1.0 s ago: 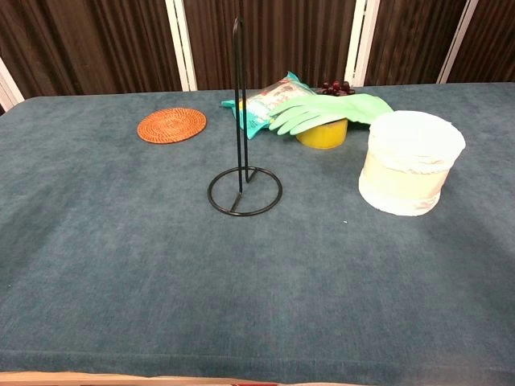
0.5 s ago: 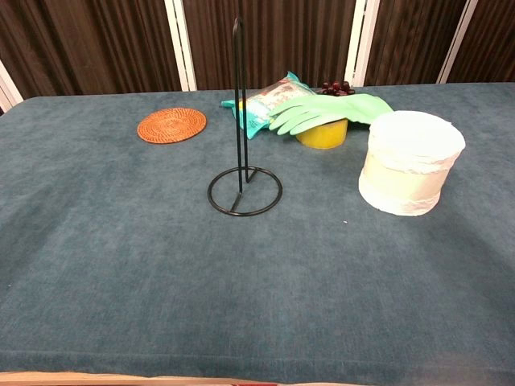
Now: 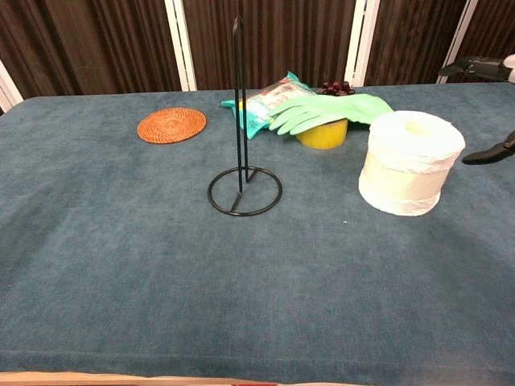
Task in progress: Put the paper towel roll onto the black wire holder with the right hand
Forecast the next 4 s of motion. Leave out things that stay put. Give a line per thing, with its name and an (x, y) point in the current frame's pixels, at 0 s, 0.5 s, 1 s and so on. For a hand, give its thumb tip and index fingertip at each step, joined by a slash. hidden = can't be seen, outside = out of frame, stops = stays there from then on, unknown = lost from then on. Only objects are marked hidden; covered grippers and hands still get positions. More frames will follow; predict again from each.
white paper towel roll: (409, 162) (409, 162) (411, 166) (411, 77) (336, 3) (257, 3) (235, 24) (241, 135) (248, 163)
right robot hand: (463, 160)/(439, 73) (430, 167)/(410, 96) (420, 166)/(406, 117) (430, 80)/(420, 16) outside outside outside outside outside

